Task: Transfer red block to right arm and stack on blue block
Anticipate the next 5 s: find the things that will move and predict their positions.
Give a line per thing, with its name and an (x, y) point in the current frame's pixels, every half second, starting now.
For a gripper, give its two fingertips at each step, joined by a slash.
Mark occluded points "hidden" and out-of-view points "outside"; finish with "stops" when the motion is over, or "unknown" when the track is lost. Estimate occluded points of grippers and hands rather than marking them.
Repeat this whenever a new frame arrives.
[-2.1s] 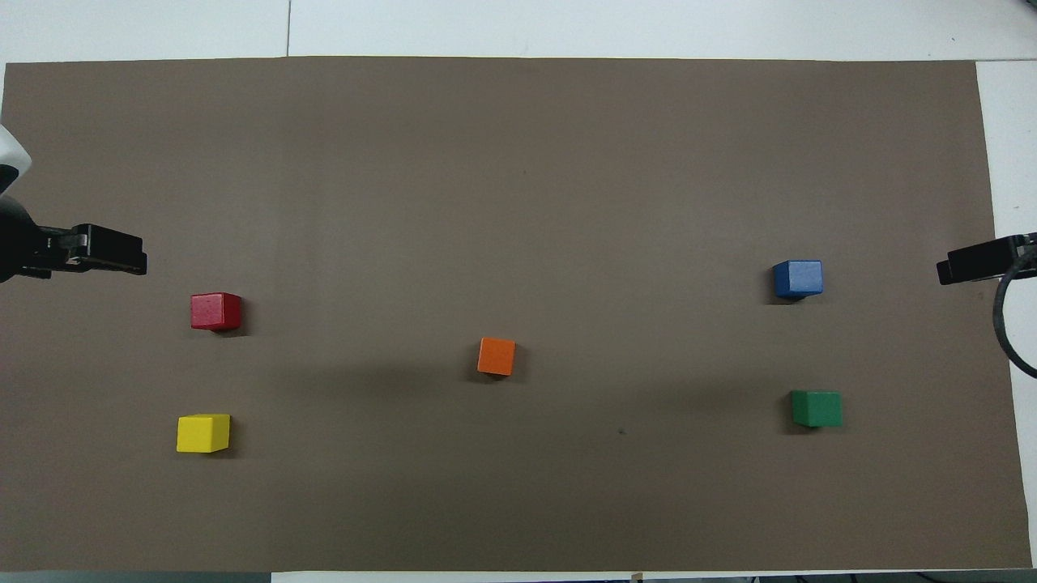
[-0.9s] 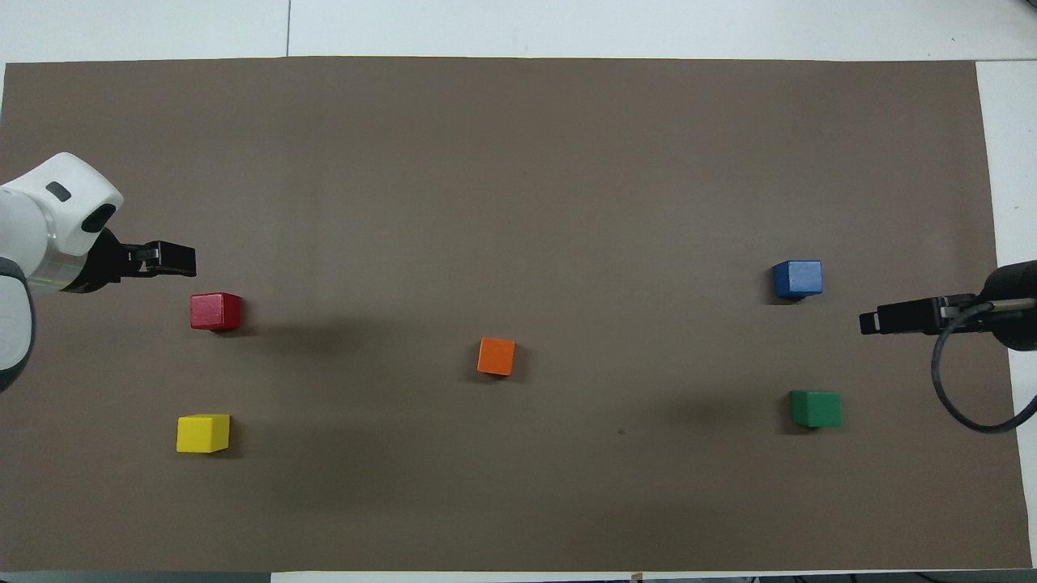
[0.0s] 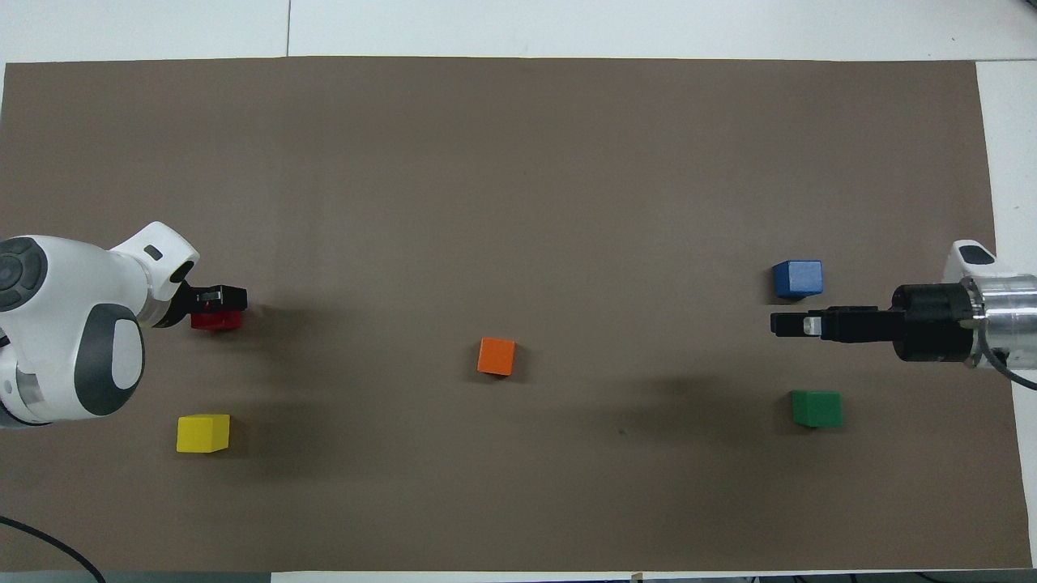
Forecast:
red block: (215, 311) (215, 302) (252, 321) (369, 334) (480, 359) (534, 408) (540, 417) (546, 422) (545, 426) (543, 424) (542, 401)
robot's left gripper: (234, 298)/(176, 304) (228, 301)/(194, 307) (258, 288)/(221, 314) (418, 346)/(392, 393) (497, 315)/(499, 369) (537, 380)/(540, 433) (542, 386)/(545, 438) (548, 389)/(550, 440) (546, 394)/(545, 446) (544, 392)/(535, 481) (436, 337)/(412, 419)
robot's right gripper: (771, 321)/(775, 324) (696, 348)/(729, 346) (643, 360)/(701, 350) (603, 366)/(665, 365) (541, 390)/(600, 405) (528, 395)/(590, 412) (517, 409)/(586, 430) (513, 423)/(561, 439) stops

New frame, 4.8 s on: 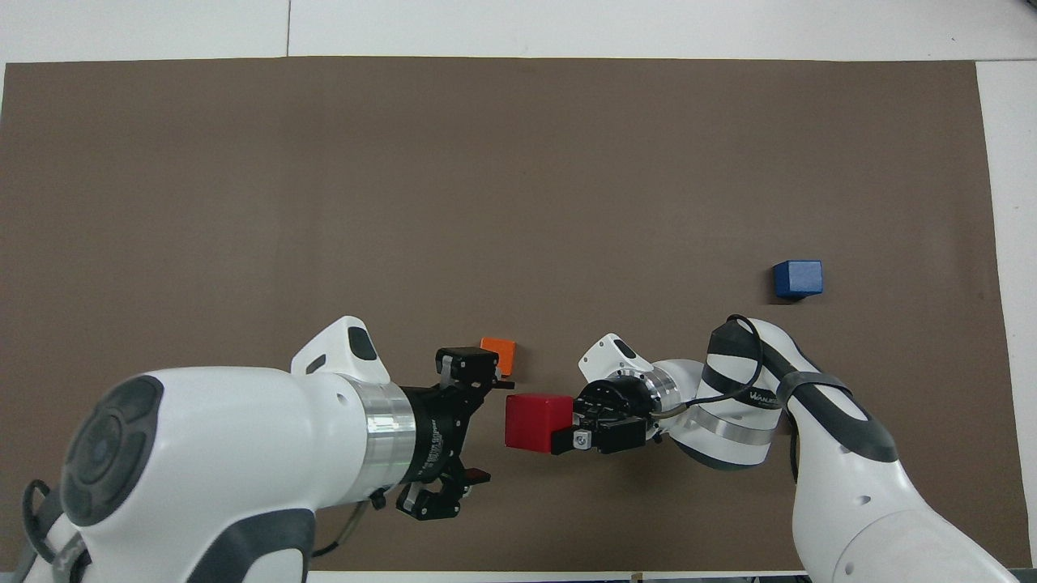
red block: (540, 423) (544, 377) (548, 332) (551, 286) (577, 292) (613, 300) (691, 303) (783, 302) (831, 300) (827, 290) (817, 279)
robot's left gripper: (508, 384)/(488, 470) (352, 299)/(321, 373) (254, 295)/(196, 344) (202, 290)/(112, 310) (199, 307)/(110, 327) (207, 268)/(123, 288) (207, 266)/(123, 285) (206, 263)/(121, 282) (204, 263)/(120, 282) (210, 273)/(125, 291) (198, 273)/(112, 293)
robot's right gripper: (511, 427)/(553, 440) (514, 414)/(557, 425) (520, 342)/(556, 346) (524, 293)/(550, 293) (547, 301)/(560, 299) (594, 318)/(587, 318) (687, 312)/(662, 320) (821, 308)/(781, 320) (843, 310)/(799, 314) (847, 293)/(805, 297) (834, 283)/(795, 289)

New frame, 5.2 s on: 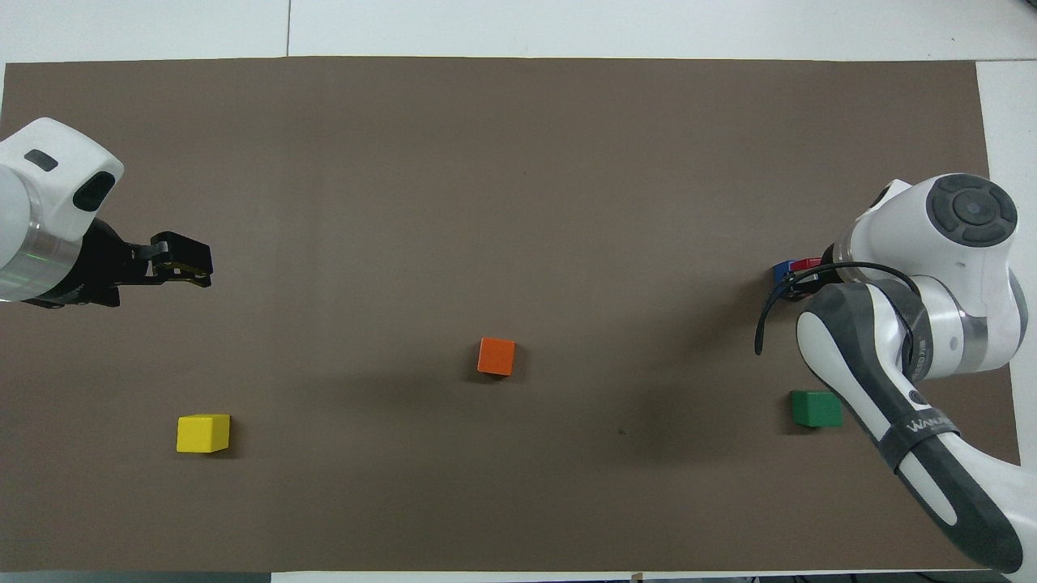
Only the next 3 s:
robot's right gripper: (833, 280)/(795, 287) (829, 278)/(793, 284) (854, 276)/(794, 283) (884, 254)/(816, 261) (955, 236)/(873, 244) (1033, 262)/(939, 269) (1035, 261)/(943, 267)

